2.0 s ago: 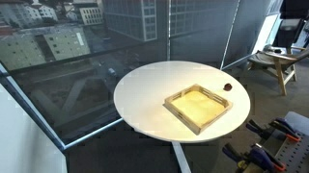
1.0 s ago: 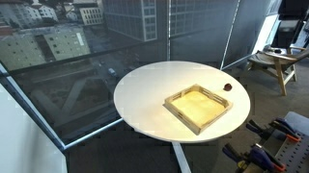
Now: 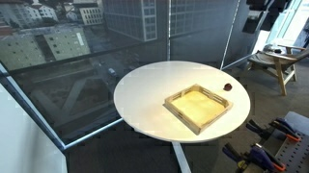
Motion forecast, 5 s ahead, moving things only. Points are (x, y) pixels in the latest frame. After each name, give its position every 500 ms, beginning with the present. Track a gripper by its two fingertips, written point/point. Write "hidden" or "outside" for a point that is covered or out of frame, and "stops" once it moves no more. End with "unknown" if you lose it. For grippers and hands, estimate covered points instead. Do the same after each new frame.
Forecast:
gripper: (265, 31)/(248, 33) (260, 26)/(242, 27) (255, 28)/(236, 27) (244, 33)/(225, 33) (241, 35)/(222, 34) (244, 34)/(225, 34) (245, 36)/(227, 36) (243, 40)/(225, 40) (242, 47)/(224, 47) (242, 50)/(224, 50) (242, 50)/(224, 50)

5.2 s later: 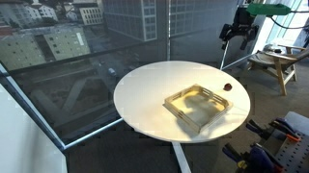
gripper: (242, 50)/(224, 50) (239, 51)/(222, 50) (237, 51)/(220, 50) (239, 51)/(222, 50) (239, 51)/(223, 50) (239, 52)/(222, 51) (237, 52)/(221, 51) (236, 52)/(221, 50) (240, 52)/(224, 50) (240, 54)/(225, 52) (238, 58)/(223, 56)

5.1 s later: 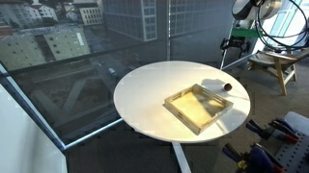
gripper: (238, 58)/(223, 56) (239, 63)/(224, 61) (240, 65)/(225, 64) (240, 69)/(225, 67) (240, 68)/(225, 67) (240, 69)/(225, 67) (239, 69)/(224, 68) (238, 72)/(224, 71) (239, 74)/(225, 73) (242, 77)/(227, 76) (242, 79)/(228, 78)

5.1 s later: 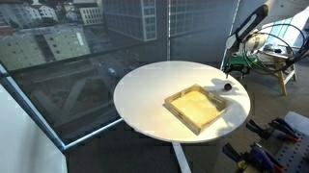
dark red plum: (227, 87) (227, 87) (227, 87) (227, 87) (227, 87) (227, 87) (229, 87) (230, 86) (231, 84) (230, 80) (229, 76)
gripper: (241, 80)/(227, 78) (239, 81)/(225, 80) (238, 83)/(224, 82) (238, 84)/(224, 83) (237, 86)/(224, 85) (237, 86)/(224, 85) (234, 87)/(226, 86) (235, 87)/(227, 86) (235, 84)/(227, 83) (234, 80)/(226, 79) (234, 77)/(226, 76)

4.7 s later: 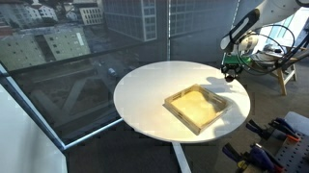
dark red plum: (229, 78) (229, 75) (228, 70) (228, 65) (225, 63) (221, 63) (216, 61) (212, 61) (211, 61) stops
gripper: (234, 79)/(226, 78) (234, 75)/(226, 74) (234, 71)/(226, 70) (233, 65)/(225, 64) (229, 63)/(221, 63) (225, 63)/(217, 63) (220, 61)/(213, 61) (217, 60)/(209, 61) (215, 61)/(208, 62) stops

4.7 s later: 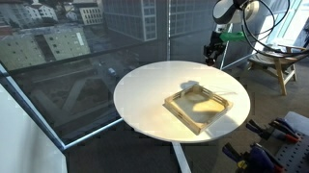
dark red plum: (210, 62) (210, 63) (210, 64) (210, 64) (210, 64) (207, 65) (204, 66) (201, 66) (199, 67) (199, 68) (200, 69)
gripper: (214, 62)/(207, 63) (215, 63)/(208, 64) (215, 63)/(208, 64) (215, 63)/(208, 64) (214, 63)/(207, 65) (211, 64)/(204, 65) (207, 63)/(200, 65) (203, 64)/(197, 66) (203, 65)/(196, 67) stops

